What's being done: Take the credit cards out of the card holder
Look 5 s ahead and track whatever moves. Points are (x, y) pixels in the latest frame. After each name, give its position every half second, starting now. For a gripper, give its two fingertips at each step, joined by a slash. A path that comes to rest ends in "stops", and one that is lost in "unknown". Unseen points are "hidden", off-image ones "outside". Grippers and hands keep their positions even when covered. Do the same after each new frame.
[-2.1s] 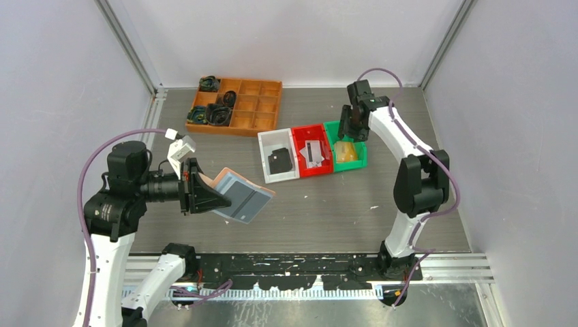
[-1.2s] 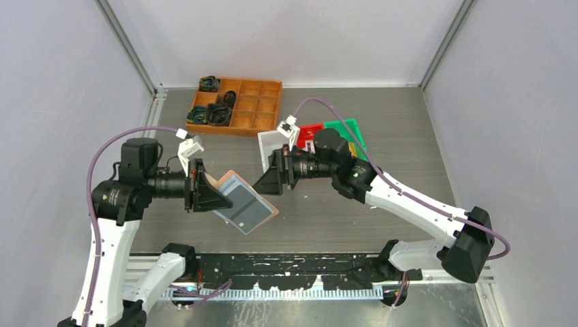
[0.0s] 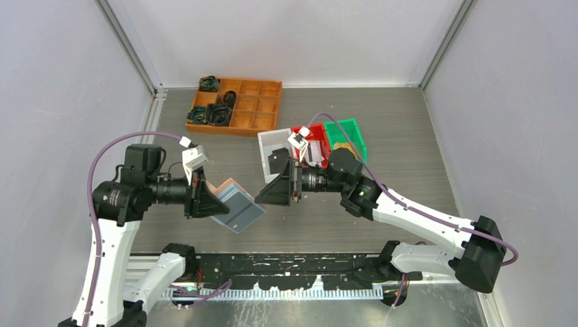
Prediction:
tan card holder with blue sleeves: (233, 203) (239, 201) (240, 202) (244, 205) (244, 206) (245, 206) (240, 201) stops
robot's left gripper: (229, 204)/(230, 207) (233, 198)/(234, 201) (230, 194)/(232, 199) (234, 193)/(235, 199) (235, 190)/(235, 192) (234, 189)/(235, 191) (234, 186)/(235, 188) (224, 180)/(226, 182) (227, 179)/(229, 183) (232, 189)/(236, 196) (235, 195)/(236, 197)
robot's right gripper: (255, 200)/(259, 194) (247, 209)/(248, 207) (239, 205)/(241, 204) (247, 203)/(248, 203) (249, 203)/(249, 202) (249, 206)/(250, 204) (250, 208)/(252, 205) (253, 215)/(254, 208) (253, 212)/(254, 210) (258, 213)/(259, 212) (259, 214)/(263, 208)

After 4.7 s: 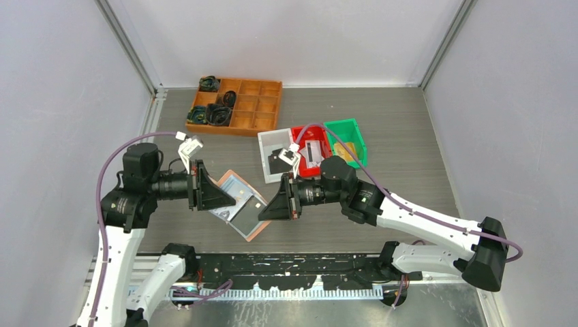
tan card holder with blue sleeves: (238, 204) (238, 192) (237, 183) (235, 176) (237, 173) (238, 173) (240, 176) (240, 176) (237, 174) stops
white credit card: (235, 201) (234, 190) (234, 182) (234, 177) (236, 175) (239, 176) (243, 180) (244, 182) (258, 182) (306, 155) (315, 148)
robot's left gripper: (236, 197)/(236, 199) (234, 190)/(235, 192) (233, 177)/(234, 178) (234, 173)/(235, 174) (235, 171)/(236, 171) (237, 170)/(237, 170) (238, 173)/(238, 173) (238, 173)/(238, 173) (237, 173)/(237, 173) (233, 171)/(234, 172) (231, 173)/(232, 174)
robot's right gripper: (259, 216)/(260, 214) (272, 192)/(282, 185) (250, 187)/(256, 184) (241, 187)/(244, 187) (238, 186)/(240, 186) (236, 186)/(237, 186) (245, 191)/(245, 191) (244, 188)/(245, 188) (255, 183)/(255, 183) (312, 153)/(312, 153) (321, 142)/(321, 142)

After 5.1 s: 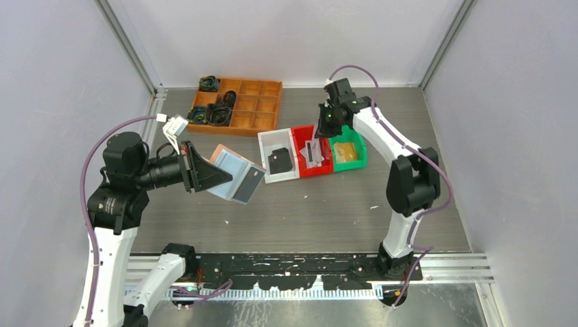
tan card holder with blue sleeves: (234, 174) (234, 174) (233, 172) (232, 164) (230, 158) (230, 157) (232, 169) (231, 197) (229, 222) (225, 216) (229, 195)
robot's left gripper: (230, 173)/(232, 175) (229, 173)/(231, 174) (229, 172)/(230, 173) (230, 158)/(231, 158) (228, 155)/(229, 155) (226, 153)/(227, 154) (223, 156)/(232, 165) (226, 167)/(235, 191) (233, 188)/(235, 209) (235, 202)/(235, 205) (232, 172)/(233, 174)
robot's right gripper: (316, 138)/(317, 138) (303, 152)/(308, 152) (300, 133)/(317, 133) (271, 154)/(275, 158) (241, 183)/(239, 182) (241, 180)/(240, 178) (238, 184)/(238, 183) (248, 218)/(249, 216) (249, 229)/(250, 226) (239, 225)/(242, 218) (247, 193)/(249, 187)

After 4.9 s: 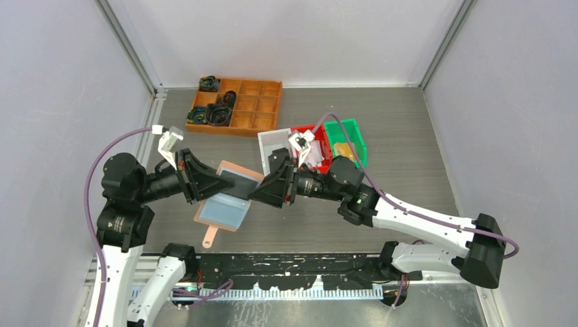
tan card holder with blue sleeves: (228, 196) (232, 195) (241, 213) (255, 222) (256, 218) (256, 212) (261, 195) (259, 197) (259, 197) (255, 184) (252, 178)
robot's left gripper: (233, 177)/(234, 179) (231, 168)/(232, 169) (232, 181)/(236, 194) (238, 200)/(238, 213) (243, 208)/(243, 213) (244, 205)/(245, 207) (249, 186)/(249, 187) (248, 192)/(248, 196) (249, 195)/(248, 197) (245, 180)/(247, 181) (245, 178)/(246, 178)
robot's right gripper: (247, 195)/(250, 188) (242, 183)/(242, 181) (250, 208)/(251, 206) (254, 213)/(255, 211) (250, 211)/(251, 208) (252, 198)/(261, 187) (266, 198)/(269, 191) (265, 194)/(265, 192) (265, 195)/(269, 188) (278, 157)/(285, 154) (254, 184)/(261, 183)

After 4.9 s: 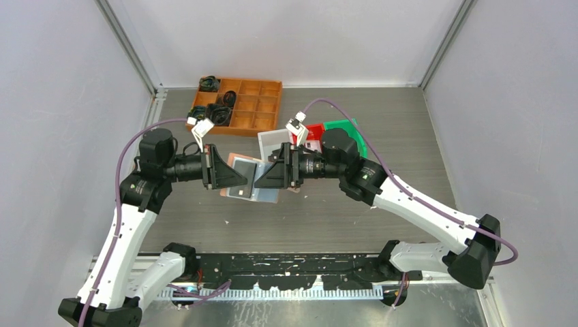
tan card holder with blue sleeves: (252, 178) (251, 176) (248, 174) (248, 175) (247, 175) (246, 174) (245, 174) (243, 180) (239, 188) (236, 193) (239, 194)
robot's left gripper: (245, 178)/(246, 179) (245, 176)/(246, 176) (243, 175)/(244, 176) (243, 177)/(243, 178) (243, 173)/(243, 174) (242, 174)/(243, 175) (242, 175)/(243, 176) (241, 180)/(242, 181) (241, 188)/(241, 189) (238, 192)/(238, 195) (232, 197)/(232, 201)
robot's right gripper: (255, 184)/(262, 184) (248, 181)/(253, 180) (248, 180)/(249, 181) (249, 181)/(251, 180) (246, 174)/(252, 173) (244, 166)/(251, 165) (244, 167)/(249, 166) (245, 165)/(246, 165) (247, 174)/(252, 173) (245, 183)/(248, 181) (257, 200)/(268, 178)

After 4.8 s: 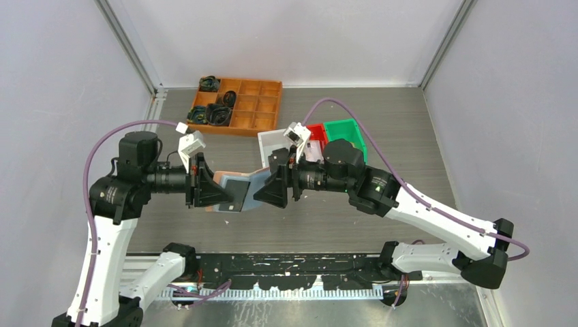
tan card holder with blue sleeves: (239, 191) (238, 199) (238, 205) (245, 212) (246, 212) (243, 207) (245, 182) (238, 178) (239, 180) stops
robot's left gripper: (234, 193)/(234, 197) (231, 202)/(231, 206) (231, 206)/(231, 210) (229, 202)/(230, 218) (233, 208)/(233, 216) (235, 206)/(236, 209) (239, 184)/(240, 185) stops
robot's right gripper: (254, 196)/(264, 183) (246, 206)/(251, 178) (238, 206)/(237, 197) (243, 208)/(242, 206) (243, 208)/(243, 205) (239, 203)/(241, 188) (264, 180)/(271, 170) (247, 185)/(253, 184) (247, 188)/(252, 187) (253, 188)/(258, 185) (246, 188)/(250, 186)

